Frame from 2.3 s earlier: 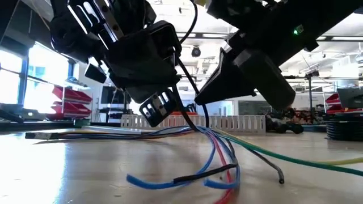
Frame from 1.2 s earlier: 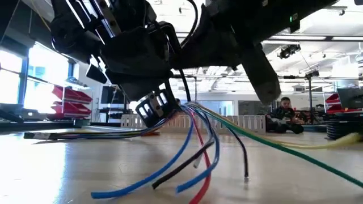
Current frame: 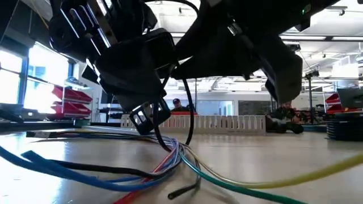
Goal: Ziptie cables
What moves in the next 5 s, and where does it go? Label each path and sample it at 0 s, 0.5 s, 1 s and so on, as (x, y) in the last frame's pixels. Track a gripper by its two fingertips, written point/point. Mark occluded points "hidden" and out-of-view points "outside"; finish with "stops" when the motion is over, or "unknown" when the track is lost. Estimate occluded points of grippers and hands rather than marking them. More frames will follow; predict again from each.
multicolored cable bundle: (175, 162) (176, 161) (177, 160) (177, 154) (184, 157) (186, 158) (186, 158) (185, 156) (188, 157) (191, 142) (191, 137)
black zip tie: (173, 105) (176, 102) (180, 99) (178, 88) (184, 94) (187, 96) (187, 96) (184, 93) (185, 93) (182, 98) (183, 97)
left gripper: (166, 93)/(163, 90) (169, 96)/(166, 92) (171, 98)/(168, 95) (177, 92)/(173, 90) (168, 112)/(162, 107) (171, 94)/(167, 96) (188, 83)/(185, 80) (191, 75)/(188, 72) (193, 76)/(190, 73) (193, 85)/(191, 82) (192, 84)/(191, 81)
right gripper: (174, 78)/(172, 74) (180, 84)/(178, 80) (187, 90)/(185, 85) (178, 76)/(176, 72) (188, 85)/(186, 80) (193, 90)/(190, 85) (193, 91)/(191, 86) (184, 79)/(183, 74) (180, 69)/(179, 63) (227, 38)/(224, 33) (232, 89)/(228, 85)

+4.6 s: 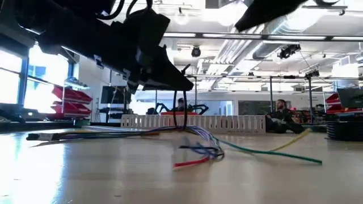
multicolored cable bundle: (192, 139) (191, 136) (181, 135) (176, 138) (173, 139) (173, 139) (173, 139) (175, 141) (185, 146) (195, 152) (201, 155)
black zip tie: (181, 99) (183, 97) (185, 100) (189, 109) (193, 115) (198, 116) (195, 117) (190, 117) (193, 114) (195, 112) (196, 110)
left gripper: (192, 87)/(191, 84) (192, 83)/(191, 80) (194, 84)/(192, 81) (205, 97)/(204, 95) (214, 106)/(212, 103) (219, 109)/(217, 106) (221, 111)/(220, 107) (218, 106)/(216, 103) (199, 83)/(196, 80) (181, 60)/(176, 56) (177, 52)/(172, 48)
right gripper: (239, 31)/(235, 26) (230, 103)/(226, 99) (239, 140)/(233, 137) (241, 113)/(236, 109) (238, 99)/(231, 93) (226, 102)/(216, 95) (221, 109)/(216, 104) (224, 110)/(220, 106) (226, 105)/(222, 101) (227, 101)/(223, 97) (228, 97)/(224, 94)

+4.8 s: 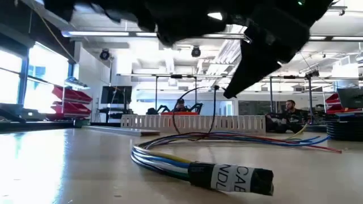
black zip tie: (196, 110) (196, 109) (195, 109) (195, 108) (197, 109) (197, 110) (198, 110) (198, 111) (200, 102) stops
left gripper: (170, 46)/(164, 42) (187, 61)/(184, 56) (204, 76)/(204, 71) (222, 91)/(224, 85) (219, 86)/(222, 80) (218, 86)/(221, 77) (220, 89)/(224, 80) (223, 93)/(226, 86) (218, 87)/(222, 80) (218, 88)/(221, 82) (217, 90)/(220, 84)
right gripper: (227, 98)/(223, 95) (228, 97)/(224, 93) (229, 95)/(225, 91) (229, 93)/(225, 89) (231, 95)/(227, 90) (231, 95)/(227, 91) (232, 95)/(227, 91) (233, 96)/(228, 91) (304, 118)/(299, 114) (253, 104)/(249, 99) (230, 95)/(226, 90)

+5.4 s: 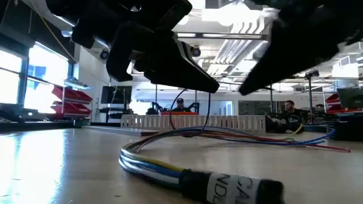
multicolored cable bundle: (197, 160) (191, 151) (190, 142) (191, 142) (191, 142) (191, 148) (190, 154) (190, 159) stops
black zip tie: (202, 101) (241, 91) (255, 91) (255, 91) (255, 91) (256, 99) (257, 107) (257, 114) (253, 116) (249, 119) (251, 120)
left gripper: (216, 92)/(219, 86) (215, 92)/(219, 86) (214, 95)/(217, 88) (214, 95)/(217, 89) (214, 95)/(217, 90) (208, 103)/(211, 98) (202, 111)/(205, 106) (197, 118)/(201, 113) stops
right gripper: (243, 95)/(239, 90) (343, 112)/(338, 105) outside (299, 39)/(293, 31) (229, 88)/(225, 82) outside outside outside outside outside (210, 120)/(206, 116)

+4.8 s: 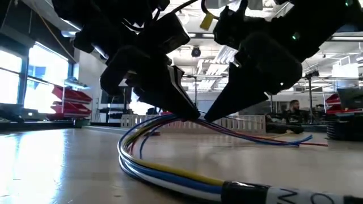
multicolored cable bundle: (190, 159) (188, 160) (185, 160) (185, 160) (185, 160) (185, 160) (182, 162) (179, 165) stops
black zip tie: (247, 120) (257, 121) (264, 126) (250, 117) (251, 118) (251, 117) (260, 126) (262, 133) (258, 134) stops
left gripper: (196, 119)/(200, 114) (197, 118)/(201, 112) (194, 121)/(197, 116) (194, 121)/(198, 116) (194, 121)/(198, 116) (194, 122)/(198, 117) (191, 124)/(195, 119) (181, 119)/(185, 112) (160, 108)/(167, 98) (147, 124)/(154, 117) (167, 127)/(174, 122)
right gripper: (209, 122)/(205, 117) (223, 123)/(219, 118) (281, 134)/(274, 129) (329, 104)/(316, 105) (203, 109)/(199, 105) (200, 122)/(197, 116) (263, 141)/(257, 135) (305, 140)/(297, 134) (275, 107)/(267, 100) (212, 115)/(203, 107) (204, 128)/(196, 121)

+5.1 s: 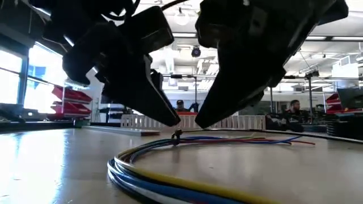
multicolored cable bundle: (177, 167) (177, 167) (177, 167) (177, 166) (177, 166) (176, 166) (174, 167) (171, 167) (170, 167) stops
black zip tie: (255, 132) (255, 132) (257, 134) (256, 115) (256, 96) (255, 85) (255, 85) (255, 87) (256, 99) (257, 117) (258, 135)
left gripper: (171, 126)/(180, 121) (170, 127)/(181, 121) (170, 127)/(181, 121) (170, 130)/(181, 122) (170, 132)/(181, 123) (172, 136)/(181, 126) (174, 142)/(182, 132) (176, 141)/(182, 133) (175, 141)/(180, 133) (172, 143)/(178, 137) (169, 146)/(175, 140)
right gripper: (203, 128)/(196, 121) (204, 125)/(192, 113) (212, 146)/(202, 140) (208, 135)/(200, 129) (205, 124)/(197, 118) (204, 118)/(196, 112) (205, 120)/(197, 113) (208, 121)/(200, 115) (205, 118)/(198, 112) (200, 112)/(194, 107) (194, 106)/(189, 101)

